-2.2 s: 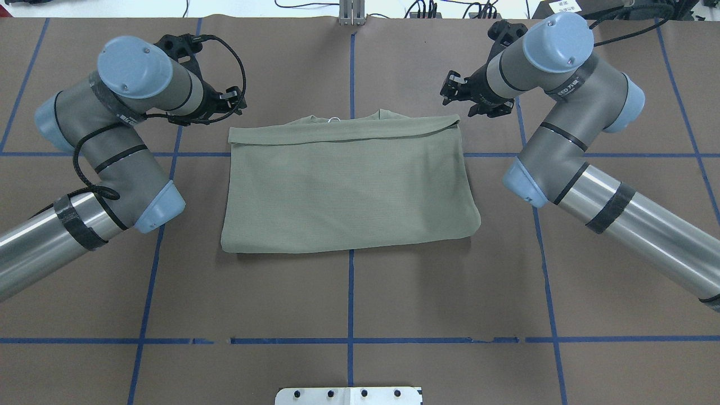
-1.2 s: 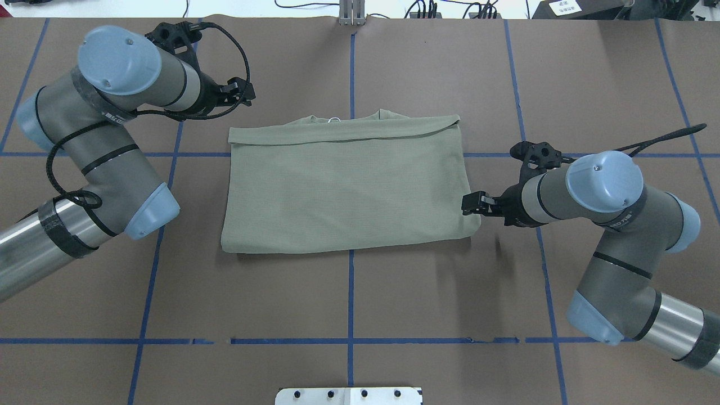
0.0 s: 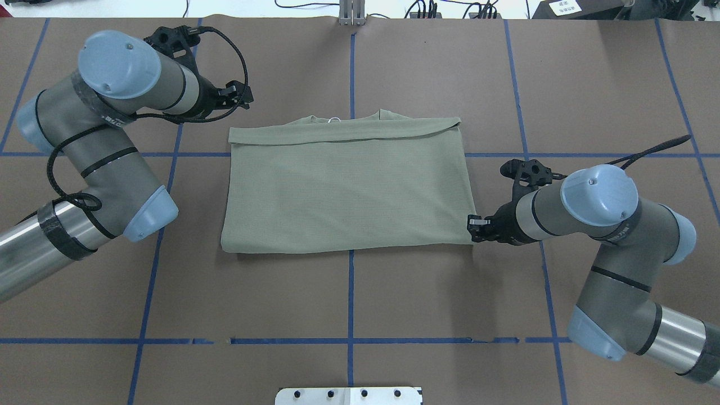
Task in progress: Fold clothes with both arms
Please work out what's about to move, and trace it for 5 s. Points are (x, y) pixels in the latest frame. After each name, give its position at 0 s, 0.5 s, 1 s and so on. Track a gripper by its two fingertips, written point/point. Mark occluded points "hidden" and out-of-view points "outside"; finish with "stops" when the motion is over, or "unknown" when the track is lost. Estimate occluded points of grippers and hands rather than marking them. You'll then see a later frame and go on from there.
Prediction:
olive green shirt: (349, 186) (391, 224) (441, 282) (445, 289) (448, 292) (448, 292) (448, 292) (448, 291) (448, 290) (430, 276) (407, 253)
robot's left gripper: (205, 117)/(245, 105) (207, 119)/(247, 107) (208, 123)/(248, 111) (212, 129)/(252, 117) (245, 190)/(285, 177) (284, 290)/(323, 272) (289, 303)/(326, 286) (294, 296)/(319, 284) (304, 285)/(308, 284) (288, 236)/(291, 234) (293, 173)/(296, 172)
robot's right gripper: (484, 246)/(484, 246) (510, 305)/(510, 305) outside outside (496, 355)/(540, 361) (484, 279)/(526, 292) (482, 269)/(524, 282) (482, 268)/(524, 281) (482, 267)/(524, 281) (483, 267)/(524, 280) (481, 261)/(522, 275)

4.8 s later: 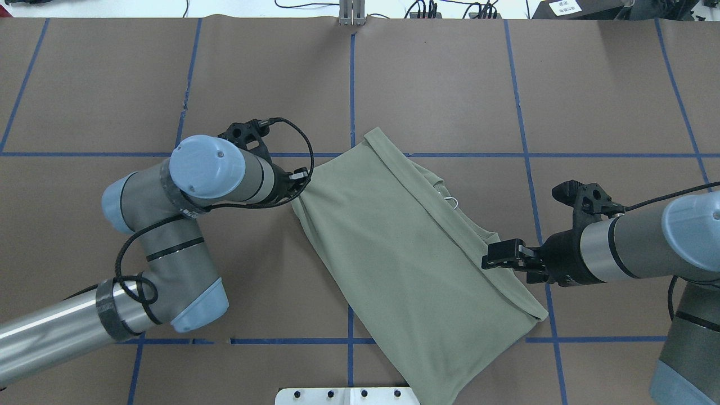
olive green shirt: (415, 263) (393, 236) (386, 217) (381, 204) stops
robot's left gripper: (290, 195)/(293, 194) (287, 143)/(291, 142) (306, 108)/(310, 107) (320, 89)/(324, 88) (305, 76)/(331, 69) (277, 85)/(312, 76) (237, 116)/(274, 107) (224, 127)/(265, 118) stops
robot's right gripper: (483, 263)/(525, 277) (479, 260)/(520, 274) (478, 260)/(519, 273) (475, 259)/(516, 272) (476, 253)/(516, 267) (470, 248)/(512, 261) (428, 256)/(474, 260) (416, 280)/(461, 279) (425, 289)/(470, 285) (429, 291)/(473, 286) (436, 292)/(480, 287)

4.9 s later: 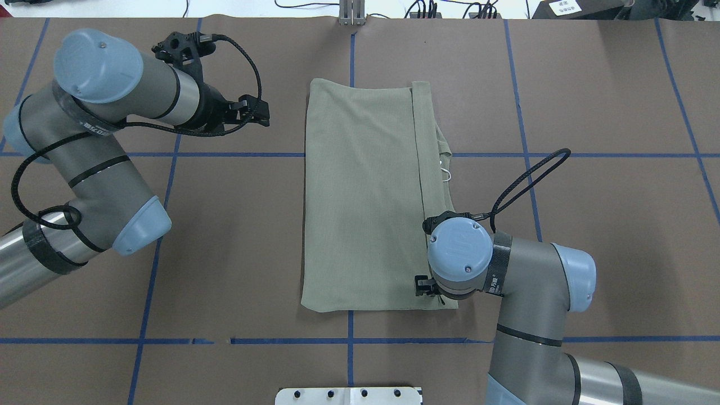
robot's right gripper: (435, 292)/(479, 287) (442, 290)/(486, 286) (448, 289)/(492, 285) (473, 280)/(517, 276) (462, 254)/(507, 248) (428, 233)/(471, 223) (428, 230)/(469, 218) (434, 238)/(474, 227) (436, 249)/(477, 238) (439, 256)/(479, 245) (449, 255)/(490, 245)

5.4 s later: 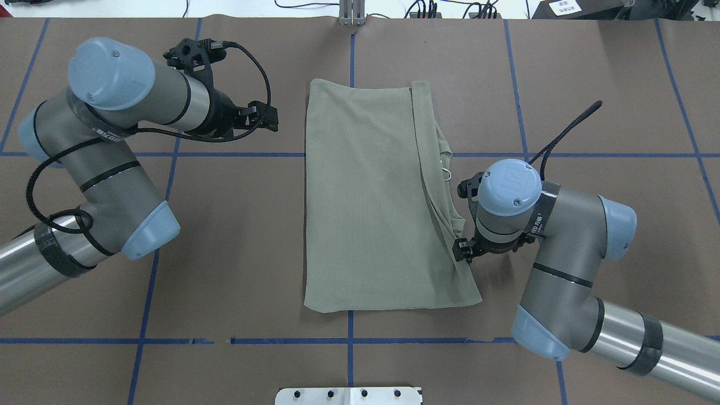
robot's left gripper: (234, 134)/(274, 127) (237, 132)/(277, 125) (237, 129)/(277, 121) (237, 122)/(278, 114) (238, 121)/(280, 113) (240, 121)/(282, 113) stops
robot's right gripper: (469, 258)/(509, 248) (470, 242)/(512, 233) (439, 230)/(480, 221) (433, 248)/(473, 237) (438, 252)/(478, 242) (449, 243)/(490, 234) (469, 231)/(510, 224) (459, 210)/(501, 204) (431, 223)/(472, 215) (422, 218)/(460, 206) (415, 212)/(444, 202)

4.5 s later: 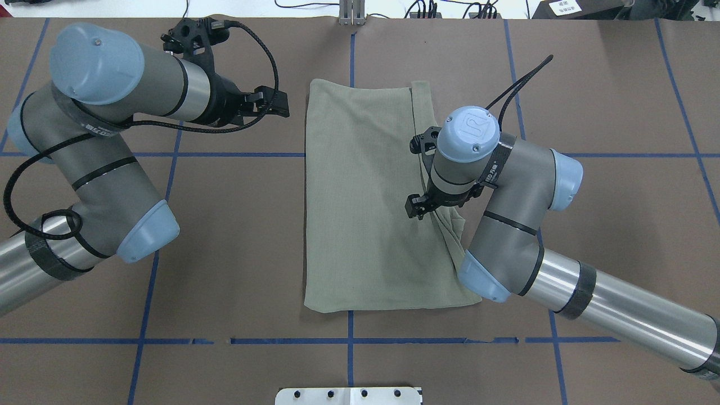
robot's right gripper: (421, 217)/(459, 205) (415, 212)/(443, 202) (418, 210)/(439, 203) (422, 203)/(444, 196) (419, 207)/(439, 201) (422, 212)/(433, 209) (428, 213)/(431, 212) (426, 214)/(434, 211) (426, 214)/(435, 211) (432, 207)/(433, 207) (448, 204)/(448, 204)

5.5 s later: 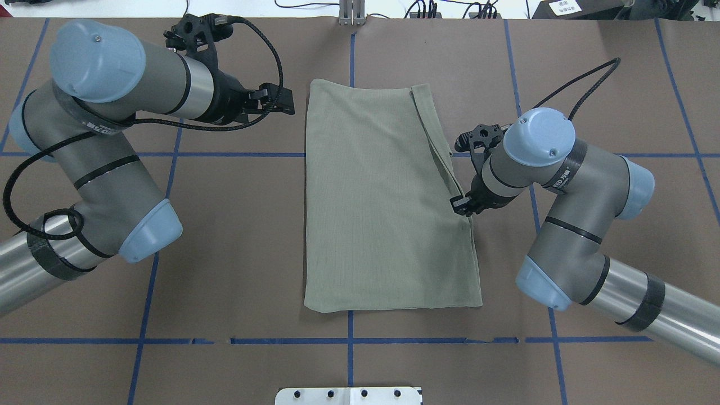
robot's left gripper: (249, 117)/(291, 109) (248, 117)/(290, 109) (248, 117)/(290, 109) (248, 116)/(290, 109) (248, 116)/(290, 108) (247, 114)/(290, 106) (248, 112)/(290, 104) (249, 111)/(291, 104) (249, 112)/(292, 104) (272, 169)/(313, 155) (295, 268)/(335, 251)
robot's right gripper: (468, 212)/(473, 211) (458, 198)/(488, 190) (433, 163)/(470, 154) (424, 148)/(461, 138) (428, 150)/(464, 139) (431, 153)/(467, 142) (442, 150)/(478, 139) (471, 140)/(508, 130) (471, 124)/(508, 115) (461, 143)/(501, 136) (470, 178)/(513, 175)

